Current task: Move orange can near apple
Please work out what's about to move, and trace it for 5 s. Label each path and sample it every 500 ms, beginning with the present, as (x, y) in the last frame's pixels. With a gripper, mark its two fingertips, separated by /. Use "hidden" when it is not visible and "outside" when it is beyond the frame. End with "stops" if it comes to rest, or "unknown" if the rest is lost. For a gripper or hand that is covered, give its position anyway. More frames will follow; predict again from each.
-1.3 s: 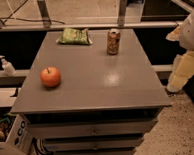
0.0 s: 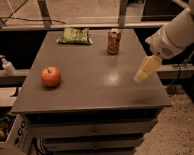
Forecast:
robot gripper with cream fingers: (137, 80)/(146, 41) (130, 77)/(142, 42) (126, 73)/(140, 43) (122, 69)/(138, 43) (114, 61)/(129, 38) (111, 56)/(124, 38) (109, 52)/(120, 37) (108, 48)/(116, 37) (109, 45)/(115, 37) (110, 43)/(114, 38) (110, 43)/(114, 38)

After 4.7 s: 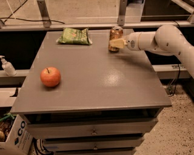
orange soda can: (115, 39) (115, 39) (108, 38) (105, 39) (96, 43) (88, 49) (79, 52) (76, 53) (74, 54) (72, 54) (72, 56)
robot gripper with cream fingers: (110, 43)/(114, 38) (110, 43)/(114, 38) (102, 42)/(106, 37) (99, 44)/(103, 38) (91, 48)/(95, 41) (83, 55)/(87, 47) (75, 58)/(79, 49) (73, 59)/(77, 50) (70, 60)/(74, 51) (69, 61)/(73, 52) (69, 62)/(74, 53)

